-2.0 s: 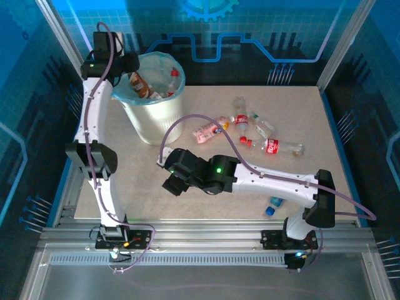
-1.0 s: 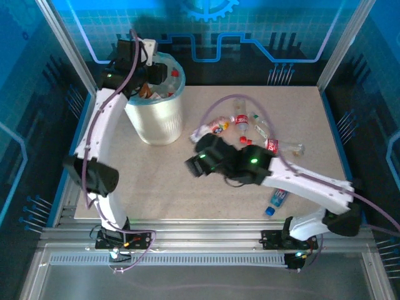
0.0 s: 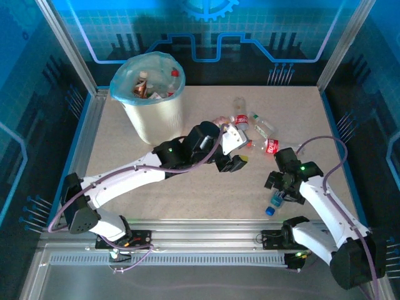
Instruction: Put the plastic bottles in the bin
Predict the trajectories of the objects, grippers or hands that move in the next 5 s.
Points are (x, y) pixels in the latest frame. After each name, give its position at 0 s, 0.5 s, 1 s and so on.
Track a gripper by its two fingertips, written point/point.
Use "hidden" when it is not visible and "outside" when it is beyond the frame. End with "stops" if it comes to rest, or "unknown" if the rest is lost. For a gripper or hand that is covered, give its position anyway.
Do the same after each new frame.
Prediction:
blue-capped plastic bottle: (280, 196) (280, 196) (272, 189) (254, 176) (233, 168) (221, 164) (205, 134) hidden hidden hidden (159, 89)
robot's left gripper: (237, 142)/(245, 158) (233, 148)/(242, 161) (221, 137)/(234, 147) (218, 132)/(229, 139) (227, 142)/(234, 153) (218, 148)/(226, 156) (208, 137)/(218, 144) (149, 52)/(163, 51) (145, 66)/(158, 66) (148, 92)/(160, 93) (141, 78)/(158, 78)
robot's right gripper: (273, 186)/(295, 198) (269, 190)/(287, 201) (270, 188)/(282, 195) (248, 170)/(256, 172) (228, 173)/(235, 166) (216, 170)/(224, 161) (214, 167)/(230, 152) (215, 161)/(232, 147) (213, 159)/(231, 145) (209, 160)/(227, 148) (208, 160)/(226, 149)

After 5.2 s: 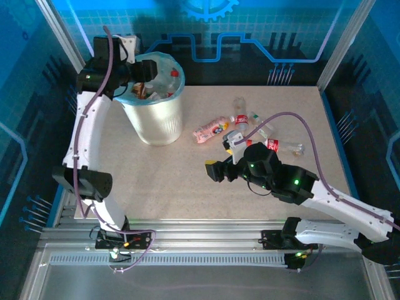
red-label cola bottle: (274, 147) (274, 147) hidden hidden (277, 156) (272, 162) (264, 171) (255, 180) (244, 174) (230, 166) (225, 165)
robot's left gripper: (137, 68)/(152, 68) (148, 88)/(157, 88) (144, 77)/(157, 76) (197, 117)/(209, 128) (211, 133)/(222, 146) (209, 134)/(220, 147) (209, 133)/(220, 147) (204, 130)/(216, 142) (198, 125)/(211, 133) (212, 129)/(221, 135) (218, 132)/(222, 136)
robot's right gripper: (207, 160)/(225, 149) (210, 160)/(229, 150) (233, 143)/(255, 140) (268, 141)/(290, 138) (263, 141)/(283, 141) (260, 156)/(280, 159) (248, 176)/(269, 174) (244, 181)/(260, 179) (237, 174)/(250, 171) (221, 165)/(230, 159) (215, 168)/(223, 160)

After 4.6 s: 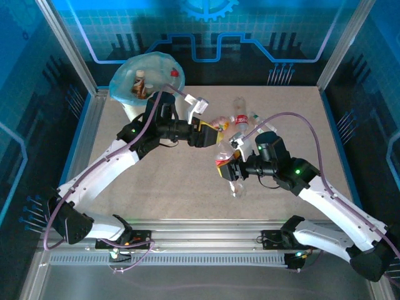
red-label cola bottle: (227, 164) (224, 165) (215, 147) (198, 108) (165, 78) (159, 83) (153, 85) (146, 84) (142, 82) (134, 86) (144, 95)
white bin with blue liner: (151, 98) (151, 98) (151, 98) (151, 98) (151, 98) (151, 98) (149, 98) (146, 99) (145, 99) (139, 104) (140, 104)
brown-label bottle: (139, 86) (139, 86) (139, 86) hidden (139, 86) (139, 87) (137, 87) (134, 88) (133, 88) (131, 94) (132, 94)
robot's left gripper: (215, 130)/(223, 136) (218, 132)/(222, 136) (218, 135)/(221, 138) (190, 88)/(196, 90) (137, 42)/(144, 42) (144, 60)/(152, 61) (143, 63)/(150, 63) (123, 62)/(130, 60) (122, 57)/(129, 56) (114, 62)/(122, 62) (128, 72)/(135, 72)
robot's right gripper: (218, 167)/(227, 160) (214, 168)/(223, 160) (212, 165)/(221, 157) (212, 152)/(231, 140) (215, 153)/(234, 143) (218, 153)/(237, 143) (217, 155)/(236, 145) (216, 156)/(236, 147) (214, 158)/(234, 149) (212, 160)/(231, 151) (208, 164)/(227, 155)

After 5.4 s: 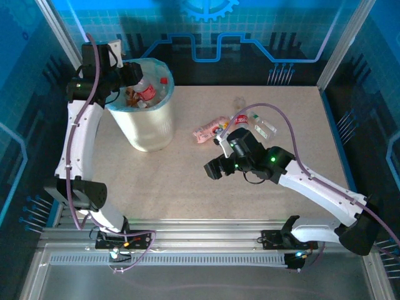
red-label cola bottle: (148, 94) (154, 101) hidden (156, 103) hidden (156, 103) (156, 103) (156, 103) (156, 103) (156, 103) hidden
red-label cola bottle: (241, 118) (241, 118) (241, 118) (241, 118) (241, 118) (241, 118) (241, 118) (242, 119) (243, 122) (244, 126) (229, 138)
robot's left gripper: (131, 72)/(138, 71) (143, 81)/(150, 81) (150, 89)/(156, 90) (149, 90)/(162, 91) (146, 79)/(161, 81) (215, 130)/(225, 142) (219, 137)/(228, 149) (219, 136)/(228, 148) (219, 136)/(228, 148) (208, 124)/(220, 132) (200, 115)/(215, 119)
robot's right gripper: (208, 165)/(226, 156) (205, 169)/(224, 159) (203, 169)/(222, 158) (203, 168)/(221, 158) (212, 154)/(233, 147) (239, 131)/(256, 131) (233, 121)/(248, 122) (236, 125)/(251, 125) (237, 128)/(249, 128) (244, 135)/(256, 136) (226, 157)/(237, 153)

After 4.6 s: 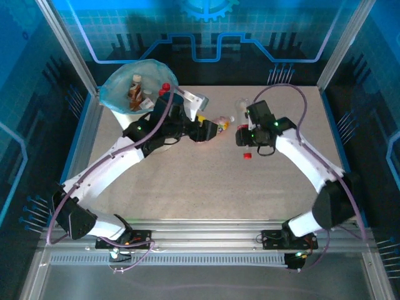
red-label cola bottle: (244, 127) (225, 141) (216, 139) (183, 108) (139, 69) (141, 79) (142, 89) (145, 92) (148, 94) (150, 94) (151, 96)
robot's left gripper: (203, 119)/(216, 126) (200, 114)/(214, 118) (206, 115)/(215, 118) (174, 79)/(187, 82) (109, 55)/(125, 54) (121, 74)/(135, 76) (128, 76)/(142, 79) (136, 74)/(150, 79) (139, 83)/(157, 88) (138, 66)/(149, 68) (144, 74)/(154, 75)
robot's right gripper: (240, 140)/(253, 140) (225, 158)/(235, 154) (218, 159)/(229, 153) (214, 152)/(232, 140) (216, 152)/(235, 140) (217, 156)/(236, 143) (216, 158)/(235, 145) (216, 158)/(235, 146) (212, 159)/(231, 148) (207, 160)/(226, 148) (208, 161)/(226, 149)

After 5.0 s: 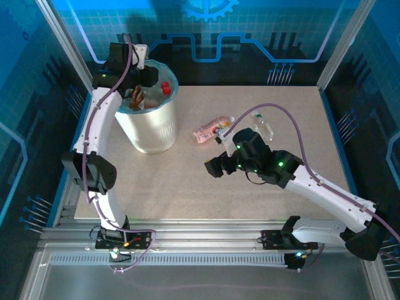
clear bottle with green-and-white label: (263, 127) hidden (263, 127) (263, 127) (263, 127) (262, 124) (239, 129) (214, 139) (201, 151) (194, 149) (163, 108)
robot's left gripper: (144, 74)/(154, 75) (136, 64)/(156, 66) (206, 110)/(221, 123) (230, 147)/(241, 162) (227, 147)/(240, 161) (210, 128)/(226, 138) (193, 116)/(209, 121) (193, 119)/(206, 126) (186, 127)/(197, 134) (182, 126)/(189, 129) (146, 78)/(157, 79)
robot's right gripper: (208, 161)/(226, 149) (220, 135)/(244, 130) (254, 121)/(277, 121) (252, 130)/(273, 129) (255, 135)/(270, 135) (258, 133)/(271, 134) (233, 145)/(245, 140) (215, 159)/(224, 150) (204, 169)/(211, 158) (197, 169)/(206, 156) (197, 158)/(216, 138)

